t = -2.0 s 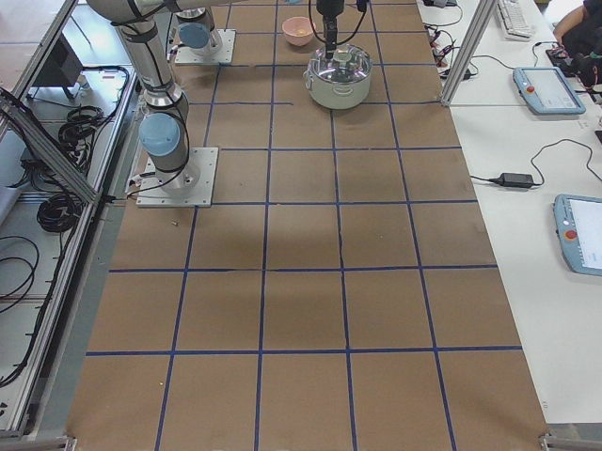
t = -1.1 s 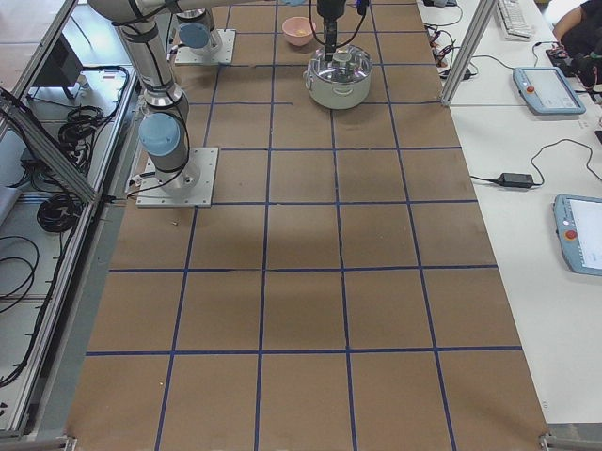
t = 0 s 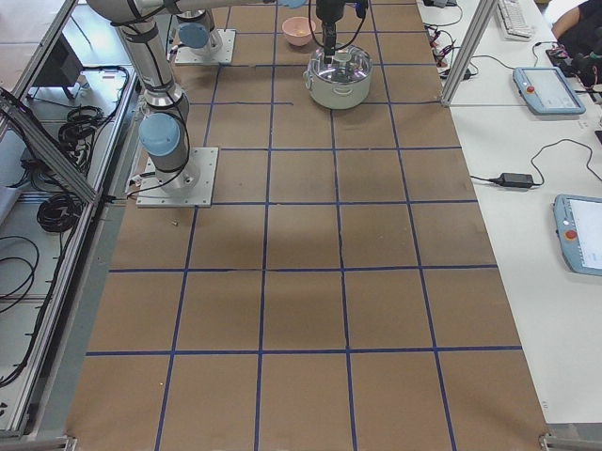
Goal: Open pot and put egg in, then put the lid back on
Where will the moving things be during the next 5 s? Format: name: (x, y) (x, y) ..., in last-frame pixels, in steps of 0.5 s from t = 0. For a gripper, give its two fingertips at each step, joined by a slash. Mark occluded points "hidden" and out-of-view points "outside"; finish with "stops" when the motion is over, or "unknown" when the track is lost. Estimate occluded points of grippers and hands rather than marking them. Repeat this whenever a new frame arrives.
glass pot lid: (340, 62) (340, 62) (340, 62) (340, 62) (340, 62) (340, 62) (340, 62) (340, 62) (338, 53) (337, 43) (330, 51)
robot's left gripper: outside outside outside outside outside outside outside outside outside/(309, 7) (303, 8)/(304, 17) (299, 19)/(298, 29)
robot's right gripper: (327, 44)/(328, 63) (327, 44)/(330, 63) (324, 43)/(327, 62) (322, 42)/(326, 61) (338, 41)/(346, 59) (344, 41)/(355, 57) (338, 44)/(349, 59) (338, 45)/(349, 60) (339, 51)/(346, 60) (338, 36)/(345, 44) (333, 30)/(337, 39)

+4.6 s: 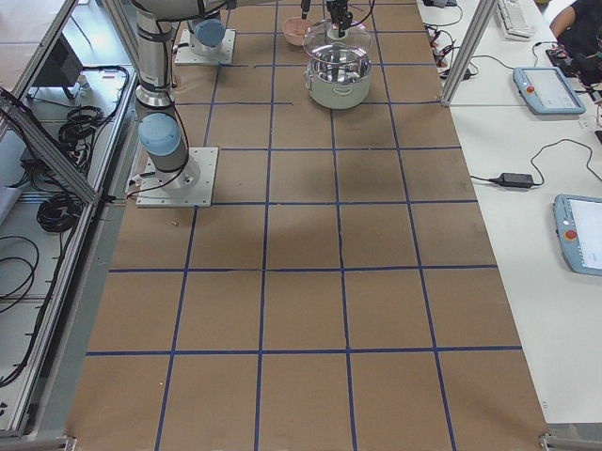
glass pot lid: (337, 40) (328, 56) (321, 67) (319, 66) (317, 65) (316, 65) stops
robot's left gripper: (303, 11)/(304, 21) (297, 21)/(296, 31) (299, 23)/(297, 32) (301, 24)/(299, 34) (303, 28)/(300, 39) (305, 33)/(303, 42) (305, 36)/(304, 43) (305, 37)/(304, 42) (306, 36)/(304, 42) (308, 33)/(307, 38) (317, 16)/(316, 22)
robot's right gripper: (336, 29)/(342, 37) (331, 37)/(335, 47) (321, 51)/(323, 62) (318, 50)/(320, 60) (317, 49)/(320, 60) stops

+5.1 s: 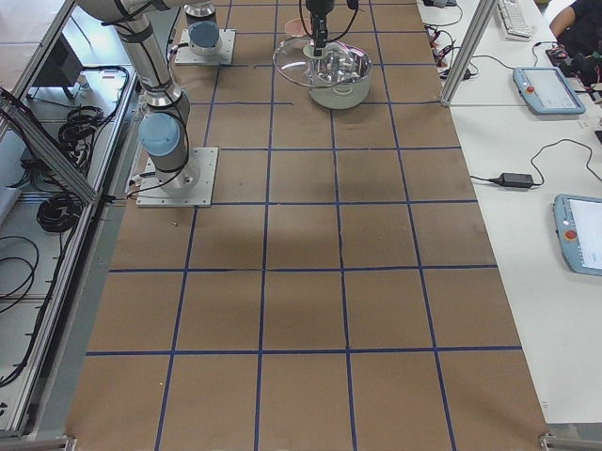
glass pot lid: (313, 61) (314, 60) (314, 60) (318, 59) (325, 59) (334, 57) (347, 50) (342, 53) (340, 57) (340, 62) (340, 62)
brown egg: hidden hidden hidden (344, 47) (342, 59) (340, 68) stops
robot's left gripper: (318, 14)/(318, 19) (334, 7)/(335, 12) (346, 29)/(347, 33) (345, 43)/(346, 48) (349, 37)/(350, 43) outside/(349, 7) outside outside stops
robot's right gripper: (316, 44)/(318, 55) (316, 42)/(318, 53) (316, 42)/(317, 53) (316, 44)/(318, 54) (317, 45)/(319, 55) (338, 43)/(341, 53) (347, 36)/(352, 45) (343, 39)/(346, 47) (341, 45)/(345, 53) (341, 50)/(346, 57) (341, 51)/(345, 58)

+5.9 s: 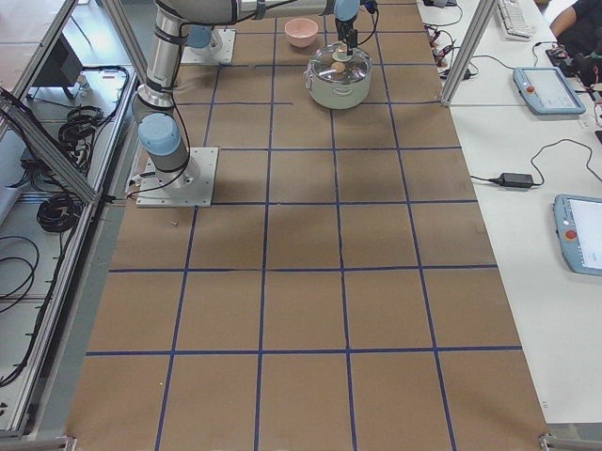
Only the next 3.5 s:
robot's right gripper: (342, 42)/(350, 56) (343, 30)/(351, 46) (328, 38)/(332, 56) (321, 38)/(325, 56) stops

